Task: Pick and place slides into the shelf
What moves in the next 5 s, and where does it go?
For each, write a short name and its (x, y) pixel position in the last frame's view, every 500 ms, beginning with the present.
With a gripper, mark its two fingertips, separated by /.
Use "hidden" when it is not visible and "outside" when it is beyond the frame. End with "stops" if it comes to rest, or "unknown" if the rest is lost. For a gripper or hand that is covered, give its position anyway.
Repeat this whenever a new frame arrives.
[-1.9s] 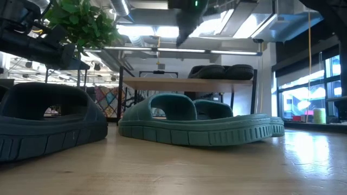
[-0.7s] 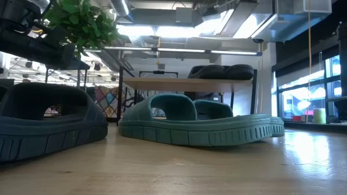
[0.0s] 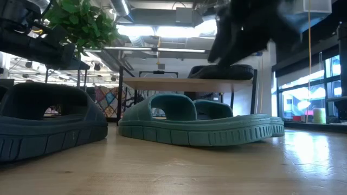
green slide sandal: (230, 121) (230, 121) (230, 121) (230, 121) (231, 119) (233, 112) (237, 93) (243, 78) (231, 105) (226, 113) (223, 117)
robot's right gripper: (216, 71)/(209, 62) (218, 105)/(212, 93) (216, 107)/(210, 96) (212, 113)/(207, 102) (204, 116)/(202, 110) (203, 111)/(203, 111) (209, 99)/(209, 99) (216, 87)/(216, 87) (218, 105)/(218, 105) (217, 111)/(217, 111) (216, 115)/(218, 111)

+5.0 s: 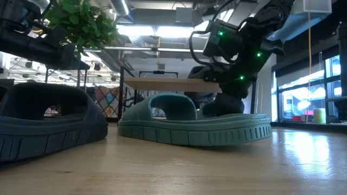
green slide sandal: (223, 117) (222, 118) (222, 118) (222, 118) (220, 118) (215, 118) (212, 118) stops
robot's right gripper: (216, 115)/(218, 111) (214, 117)/(218, 107) (216, 101)/(217, 94) (261, 105)/(243, 110) (250, 124)/(236, 124) (222, 122)/(217, 119) (213, 120)/(210, 117) (207, 107)/(204, 105) (194, 66)/(182, 66) (180, 77)/(168, 70) (171, 107)/(162, 93)

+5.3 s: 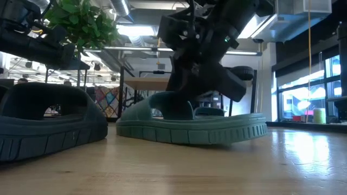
green slide sandal: (189, 121) (174, 83) (177, 98) (179, 113) (180, 117) (180, 117) (180, 117) (180, 117) (180, 117) stops
robot's right gripper: (168, 106)/(165, 99) (170, 80)/(170, 80) (178, 92)/(178, 92) (183, 108)/(183, 107) (183, 111)/(185, 108) (181, 114)/(186, 104) (179, 107)/(184, 96) (176, 86)/(174, 80) (189, 102)/(179, 107) (178, 123)/(175, 121) (174, 121)/(175, 117)

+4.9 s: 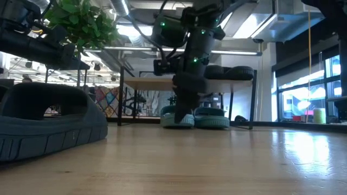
robot's left gripper: (90, 68)/(90, 68) (90, 68)/(90, 68) (90, 68)/(90, 68) (90, 68)/(90, 68) (97, 43)/(97, 43) (86, 9)/(86, 9) outside (89, 8)/outside (109, 26)/(98, 20) (94, 16)/(72, 8) (74, 52)/(47, 50)
robot's right gripper: (175, 122)/(175, 118) (174, 105)/(174, 103) (209, 42)/(204, 45) (238, 52)/(228, 56) (247, 60)/(237, 64) (245, 61)/(236, 65) (241, 63)/(234, 67) (241, 63)/(234, 67) (241, 63)/(234, 67) (242, 65)/(235, 69) (243, 66)/(236, 71)

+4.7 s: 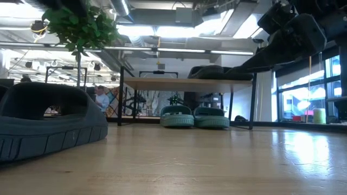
dark gray slide sandal: (49, 122) (49, 122) (50, 122) (52, 121) (54, 111) (90, 67) (153, 34) (173, 48) (175, 59) (177, 70) (179, 69)
robot's left gripper: (84, 16)/(58, 7) (76, 68)/(49, 68) (78, 97)/(54, 104) (82, 100)/(59, 107) (77, 101)/(69, 104) (104, 57)/(104, 58) (160, 35)/(160, 35) (172, 51)/(172, 51) (174, 68)/(174, 68) (178, 70)/(178, 70) (179, 69)/(179, 69)
robot's right gripper: (242, 65)/(236, 70) (243, 67)/(236, 72) (244, 69)/(238, 74) (245, 71)/(239, 77) (245, 71)/(239, 77) (245, 71)/(239, 76) (245, 70)/(238, 75) (245, 71)/(238, 75) (243, 71)/(237, 76) stops

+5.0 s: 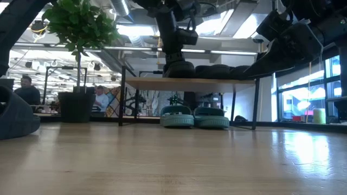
robot's left gripper: (179, 69)/(179, 69) (178, 68)/(179, 70) (178, 63)/(179, 70) (158, 37)/(159, 39) (107, 33)/(103, 32) (46, 31)/(25, 20) outside outside outside (14, 84)/outside (10, 86)/(9, 87)
robot's right gripper: (243, 74)/(238, 78) (244, 74)/(238, 78) (244, 74)/(238, 78) (250, 86)/(245, 89) (250, 86)/(244, 88) stops

